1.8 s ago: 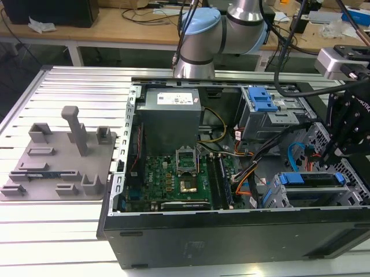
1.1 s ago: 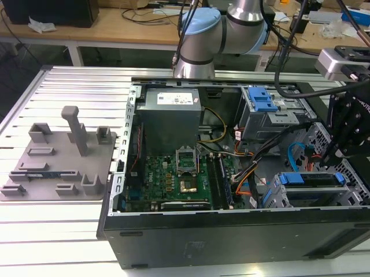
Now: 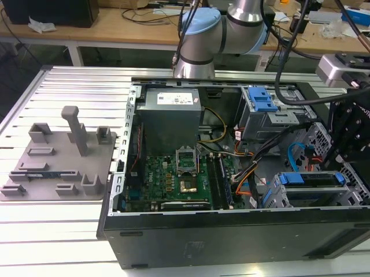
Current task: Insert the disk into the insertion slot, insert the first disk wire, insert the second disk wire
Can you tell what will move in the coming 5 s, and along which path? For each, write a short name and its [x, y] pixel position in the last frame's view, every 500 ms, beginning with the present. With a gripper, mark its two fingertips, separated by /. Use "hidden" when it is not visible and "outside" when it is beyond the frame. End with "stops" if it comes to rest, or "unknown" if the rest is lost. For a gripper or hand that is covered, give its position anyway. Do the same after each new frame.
gripper: [331, 164]/[333, 167] [331, 165]/[333, 168] [331, 166]/[333, 169] [330, 167]/[332, 170] [330, 167]/[332, 171] [330, 168]/[331, 171] [329, 169]/[330, 172] [328, 170]/[330, 173] [327, 171]/[329, 174] [325, 171]/[328, 177] [329, 161]/[334, 171]

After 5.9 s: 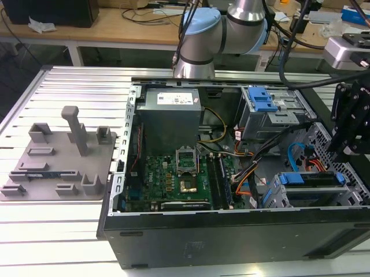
gripper: [335, 150]/[340, 160] [335, 150]/[340, 160] [335, 150]/[340, 160] [334, 147]/[339, 155] [325, 144]/[331, 152] [316, 140]/[321, 148] [315, 142]/[320, 150] [311, 145]/[316, 153] stops

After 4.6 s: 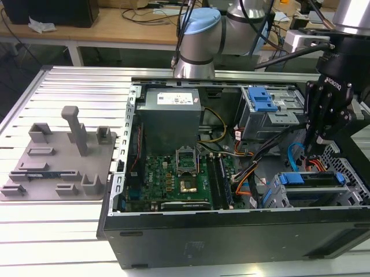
gripper: [310, 146]/[315, 153] [309, 147]/[314, 154] [309, 147]/[314, 155] [309, 147]/[314, 155] [310, 149]/[313, 153] [310, 149]/[313, 153] [311, 150]/[312, 152] [311, 151]/[312, 153] [312, 153]/[313, 156] [316, 156]/[317, 159] [321, 160]/[323, 163]

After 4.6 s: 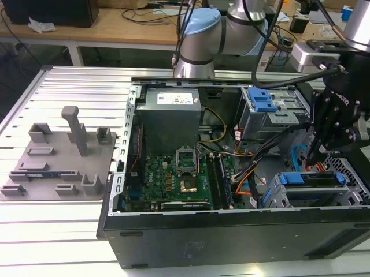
gripper: [317, 157]/[318, 159] [321, 161]/[323, 164] [321, 162]/[322, 165] [321, 162]/[322, 165] [321, 163]/[322, 166] [321, 164]/[322, 167] [321, 165]/[322, 168] [320, 166]/[322, 169] stops

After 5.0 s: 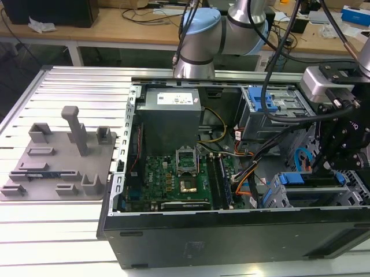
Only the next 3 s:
gripper: [320, 169]/[321, 172] [319, 170]/[320, 173] [316, 173]/[318, 176] [317, 166]/[322, 176] [328, 155]/[331, 160] [331, 156]/[331, 156] [331, 156]/[331, 156]

